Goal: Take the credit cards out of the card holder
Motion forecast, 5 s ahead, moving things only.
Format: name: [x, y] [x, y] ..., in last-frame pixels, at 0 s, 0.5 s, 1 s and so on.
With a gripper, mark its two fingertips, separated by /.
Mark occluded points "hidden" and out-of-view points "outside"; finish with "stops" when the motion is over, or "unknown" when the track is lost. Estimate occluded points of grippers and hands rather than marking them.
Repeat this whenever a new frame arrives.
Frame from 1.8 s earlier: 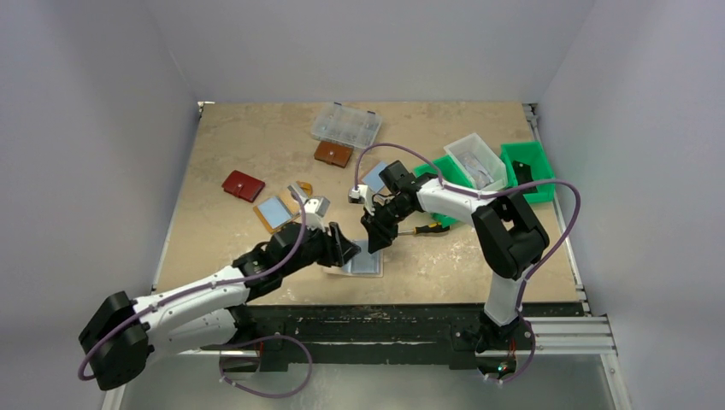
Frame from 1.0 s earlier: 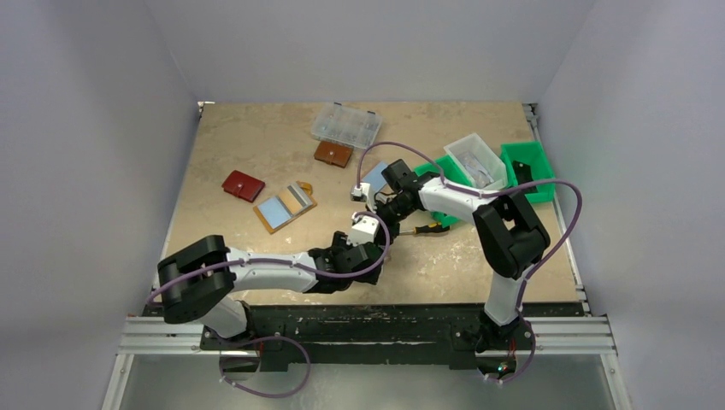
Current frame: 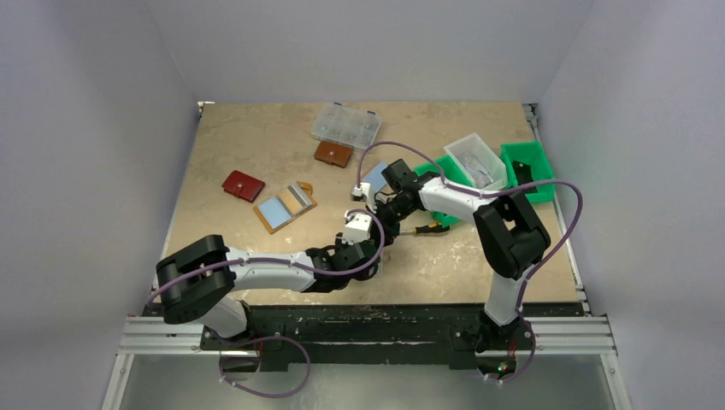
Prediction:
robot's left gripper: [353, 258]/[365, 260] [338, 258]/[348, 258] [326, 250]/[342, 248] [347, 248]/[363, 249] [346, 254]/[364, 253] [356, 255]/[379, 258] [352, 254]/[374, 257] [352, 254]/[374, 257] [355, 254]/[374, 256] [351, 255]/[369, 257] [341, 259]/[357, 258]

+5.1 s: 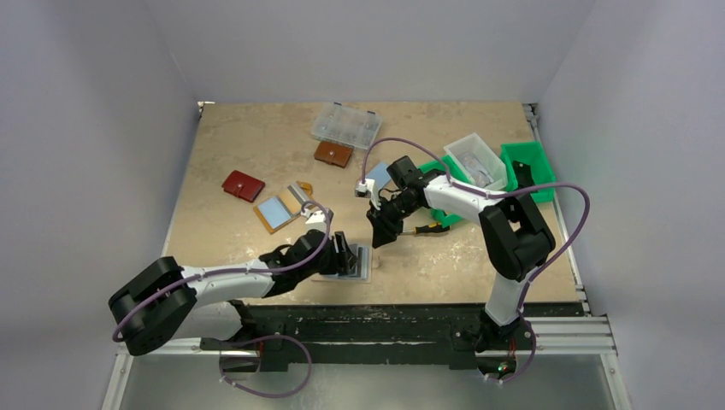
robot's left gripper: [341, 260]/[356, 259] [347, 261]/[359, 259] [346, 263]/[359, 261] [347, 264]/[365, 261] [346, 264]/[354, 263] [338, 262]/[347, 260] [338, 264]/[338, 264] [338, 263]/[338, 263] [342, 256]/[342, 256] stops
robot's right gripper: [372, 246]/[373, 241] [363, 253]/[363, 252] [359, 260]/[359, 259] [353, 263]/[353, 262] [351, 263]/[351, 262] [352, 261]/[352, 260] [352, 262]/[353, 260] [358, 261]/[357, 256] stops

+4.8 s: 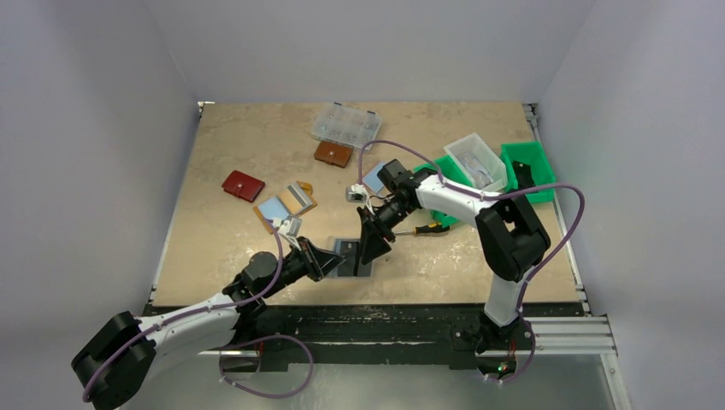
robot's right gripper: [361, 263]/[359, 255] [363, 263]/[360, 257] [364, 252]/[361, 244] [362, 248]/[360, 241] [361, 247]/[360, 240] [360, 243]/[359, 242] [359, 243]/[359, 243] [359, 243]/[359, 243] [360, 246]/[360, 246] stops

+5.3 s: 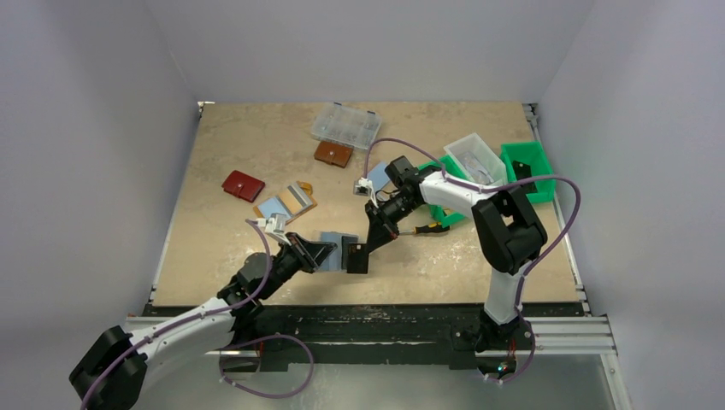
open card holder with blue sleeves: [338, 251] [333, 262] [332, 265] [332, 265] [332, 265] [332, 265] [332, 265] [332, 265] [332, 265] [333, 266] [337, 272]
black credit card: [357, 258] [364, 251] [390, 215] [491, 167] [532, 166] [537, 167] [535, 169] [530, 173] [526, 177] [524, 178] hidden
robot's left gripper: [334, 244]/[334, 244] [318, 257]/[318, 257] [314, 263]/[314, 263] [315, 262]/[315, 262] [316, 263]/[316, 263] [317, 261]/[317, 261] [319, 262]/[319, 262] [320, 260]/[320, 260] [320, 261]/[320, 261] [321, 261]/[321, 261] [333, 264]/[333, 264]
robot's right gripper: [366, 251]/[366, 251] [371, 249]/[371, 249] [401, 210]/[401, 210] [503, 164]/[503, 164] [541, 164]/[541, 164] [544, 164]/[544, 164] [535, 166]/[535, 166] [533, 169]/[533, 168] [531, 169]/[540, 163] [537, 145]/[549, 136] [452, 179]/[459, 165]

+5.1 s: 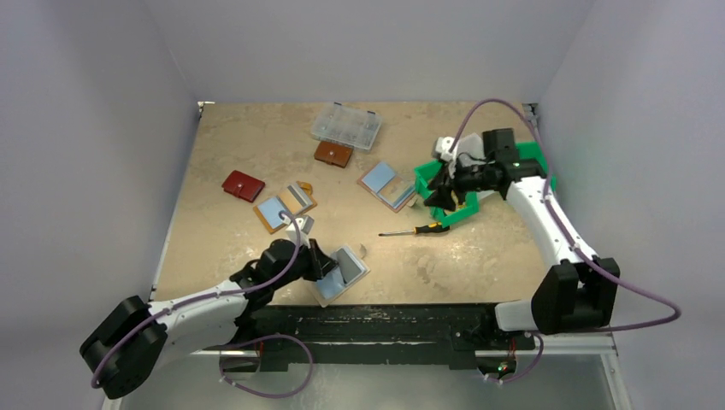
open card holder with blue sleeves: [339, 274] [360, 268] [354, 267] stops
robot's left gripper: [337, 263]/[337, 263] [357, 255]/[357, 255] [339, 254]/[339, 254] [314, 246]/[335, 245] [331, 254]/[345, 254] [344, 259]/[353, 259] [344, 263]/[352, 263] [344, 265]/[352, 264] [345, 266]/[352, 265] stops
robot's right gripper: [424, 202]/[428, 188] [396, 231]/[396, 219] [377, 264]/[373, 248] [375, 265]/[372, 250] [373, 264]/[371, 252] [375, 264]/[372, 254] [372, 265]/[371, 258] [371, 268]/[370, 265] stops

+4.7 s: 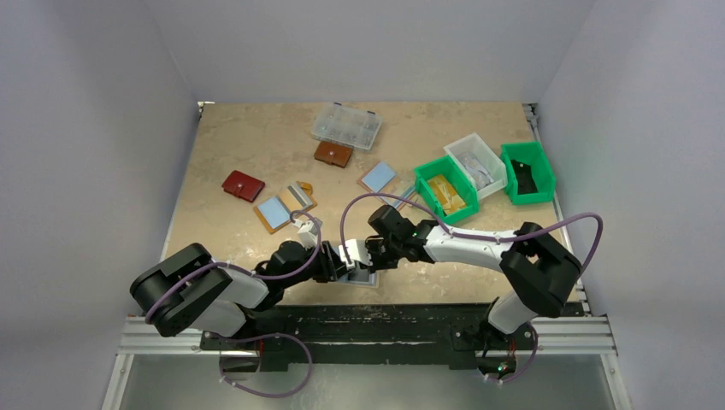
robot's right gripper: [370, 266]/[370, 266] [368, 266]/[368, 266] [366, 265]/[366, 264] [362, 264]/[362, 258] [370, 265]/[368, 242] [371, 267]/[370, 245] [373, 270]/[372, 262] stops

